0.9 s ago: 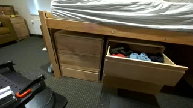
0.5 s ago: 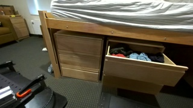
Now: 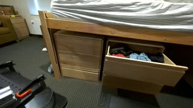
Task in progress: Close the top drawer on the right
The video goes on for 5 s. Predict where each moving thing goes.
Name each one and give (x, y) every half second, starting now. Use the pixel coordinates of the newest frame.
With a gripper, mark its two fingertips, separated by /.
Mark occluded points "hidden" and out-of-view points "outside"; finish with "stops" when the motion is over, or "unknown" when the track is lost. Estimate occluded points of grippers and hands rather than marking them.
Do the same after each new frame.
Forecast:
black two-finger gripper: outside outside outside outside outside outside outside (98, 9)/(108, 5) (98, 22)/(107, 21) (103, 32)/(109, 32) (115, 46)/(119, 45)

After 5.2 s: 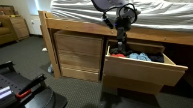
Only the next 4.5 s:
wooden drawer with blue and red clothes: (144, 66) (144, 66) (144, 66) (144, 66) (144, 66) (143, 65) (142, 64) (139, 60) (136, 55) (135, 53)
black two-finger gripper: (120, 51)/(123, 50) (125, 64)/(125, 63) (124, 71)/(123, 71) (112, 78)/(111, 78) (112, 78)/(111, 77) (110, 75)/(109, 75) (107, 72)/(106, 72) (104, 66)/(103, 66) (96, 54)/(95, 54) (96, 54)/(95, 53)

